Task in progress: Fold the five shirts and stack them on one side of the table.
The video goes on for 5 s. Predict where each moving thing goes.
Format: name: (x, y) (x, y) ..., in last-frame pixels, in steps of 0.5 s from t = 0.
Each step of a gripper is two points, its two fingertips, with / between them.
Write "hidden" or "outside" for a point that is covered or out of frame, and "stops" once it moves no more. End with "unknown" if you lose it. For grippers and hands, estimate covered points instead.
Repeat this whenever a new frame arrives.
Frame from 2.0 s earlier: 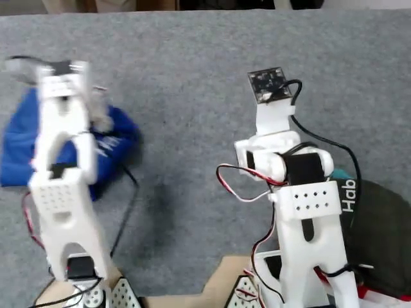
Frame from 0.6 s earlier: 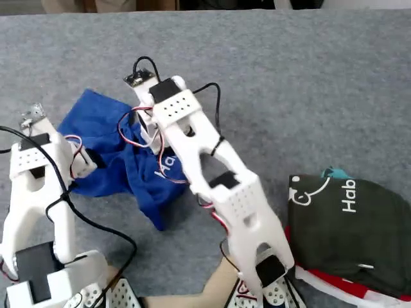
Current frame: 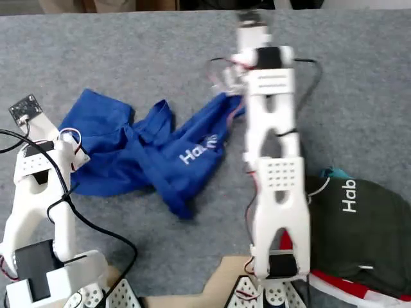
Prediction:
blue T-shirt: (150, 151) (167, 147) (180, 144) (180, 144) (180, 144) (180, 143) (181, 142) (184, 143) (189, 145) (219, 119) (234, 121)
left gripper: (78, 169)/(89, 160) (56, 167)/(66, 159) (51, 158)/(63, 148) (106, 126)/(118, 113) (107, 128)/(112, 124) (108, 127)/(115, 122) (110, 126)/(117, 121) (106, 155)/(116, 150) (98, 203)/(112, 198) (90, 190)/(107, 184) (129, 159)/(149, 156)
right gripper: (243, 98)/(249, 97) (272, 102)/(278, 103) (291, 107)/(298, 108) (274, 112)/(281, 113) (274, 111)/(281, 112) (273, 104)/(283, 105) (273, 97)/(286, 98) (244, 104)/(255, 103) (196, 119)/(204, 117) (222, 87)/(229, 85) (240, 85)/(246, 83)

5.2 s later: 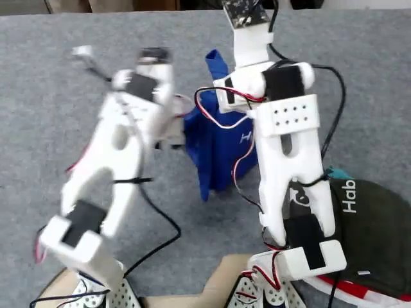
blue T-shirt: (234, 132) (240, 128) (248, 137) (246, 140) (246, 140) (246, 140) (237, 134) (208, 139) (167, 151) (139, 159) (144, 153)
left gripper: (158, 148)/(180, 148) (162, 149)/(182, 151) (194, 150)/(207, 154) (222, 177)/(236, 177) (215, 208)/(229, 214) (218, 200)/(226, 204) (192, 173)/(197, 176) (141, 167)/(147, 168) (79, 178)/(86, 177) (26, 197)/(38, 195) (10, 204)/(26, 202)
right gripper: (240, 95)/(247, 94) (261, 93)/(267, 92) (276, 96)/(288, 96) (365, 107)/(380, 112) (392, 133)/(407, 141) (392, 133)/(407, 141) (382, 132)/(397, 139) (320, 131)/(335, 134) (225, 130)/(241, 127) (168, 128)/(177, 124) (192, 110)/(198, 108)

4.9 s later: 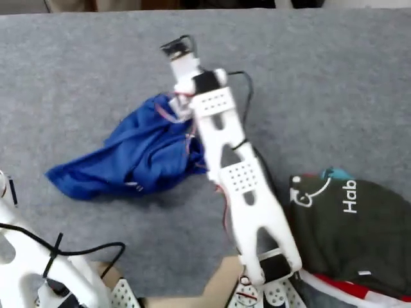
blue T-shirt: (142, 155) (150, 146) (152, 145) (153, 146) stops
left gripper: (1, 207)/(16, 204) (47, 196)/(64, 193) (66, 182)/(73, 180) (65, 186)/(73, 184) (64, 190)/(73, 189) stops
right gripper: (187, 115)/(193, 112) (213, 92)/(218, 90) (220, 89)/(226, 87) (238, 100)/(244, 93) (256, 111)/(261, 100) (263, 121)/(268, 107) (247, 130)/(251, 115) (246, 130)/(250, 116) (245, 127)/(249, 112) (243, 128)/(246, 113) (237, 130)/(240, 119)

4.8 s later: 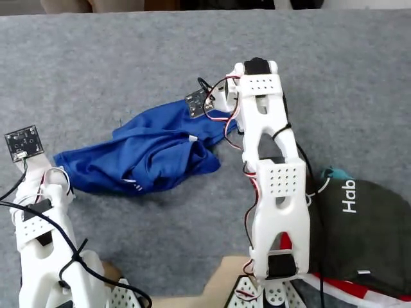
left gripper: (63, 193)/(73, 191) (63, 193)/(73, 191) (63, 193)/(73, 191) (50, 198)/(63, 193) (29, 178)/(40, 165) (47, 157)/(61, 143) (41, 145)/(56, 140) (52, 156)/(64, 150) (56, 157)/(70, 151) (59, 160)/(69, 157) (58, 152)/(64, 150)
right gripper: (240, 133)/(243, 118) (233, 126)/(235, 121) (233, 124)/(235, 119) (227, 119)/(229, 114) (214, 119)/(218, 115) (214, 119)/(218, 115) (214, 119)/(218, 115) (214, 119)/(218, 115) (214, 119)/(218, 115) (214, 119)/(218, 115) (217, 111)/(222, 107)

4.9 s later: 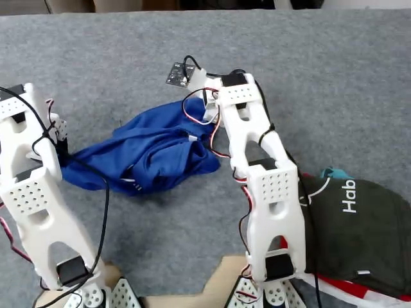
blue T-shirt: (150, 148) (146, 121) (143, 94) (181, 144) (191, 164) (159, 139) (151, 124) (152, 132) (155, 137) (159, 156) (160, 162)
left gripper: (60, 163)/(66, 161) (52, 109)/(57, 105) (44, 55)/(49, 49) (16, 90)/(21, 85) (2, 103)/(6, 98) (7, 81)/(12, 76) (26, 69)/(31, 64) (31, 76)/(37, 71) (31, 94)/(37, 90) (51, 125)/(58, 121) (63, 161)/(70, 157)
right gripper: (214, 119)/(218, 115) (230, 79)/(235, 74) (245, 38)/(252, 33) outside outside (258, 40)/(265, 34) (236, 19)/(241, 15) (233, 42)/(239, 37) (237, 53)/(243, 48) (234, 90)/(240, 86) (249, 152)/(254, 147)

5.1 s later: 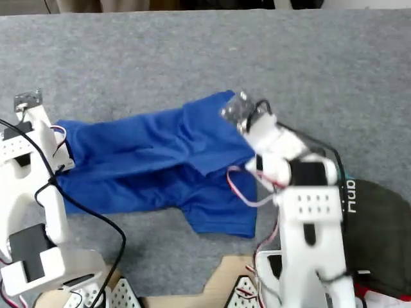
blue T-shirt: (161, 163) (159, 167) (157, 169) (156, 169) (156, 169) (156, 169) (156, 169) (150, 168) (145, 167) stops
left gripper: (66, 169)/(72, 165) (58, 177)/(64, 174) (55, 187)/(61, 184) (58, 197)/(66, 193) (47, 184)/(62, 181) (45, 145)/(59, 143) (62, 141)/(70, 137) (48, 141)/(55, 137) (26, 134)/(35, 126) (16, 129)/(30, 116) (26, 138)/(40, 124)
right gripper: (252, 166)/(258, 160) (254, 187)/(258, 182) (253, 202)/(256, 196) (250, 207)/(253, 197) (250, 209)/(255, 182) (235, 172)/(246, 151) (221, 136)/(230, 128) (224, 122)/(231, 118) (219, 114)/(228, 108) (208, 138)/(219, 126) (212, 178)/(217, 160)

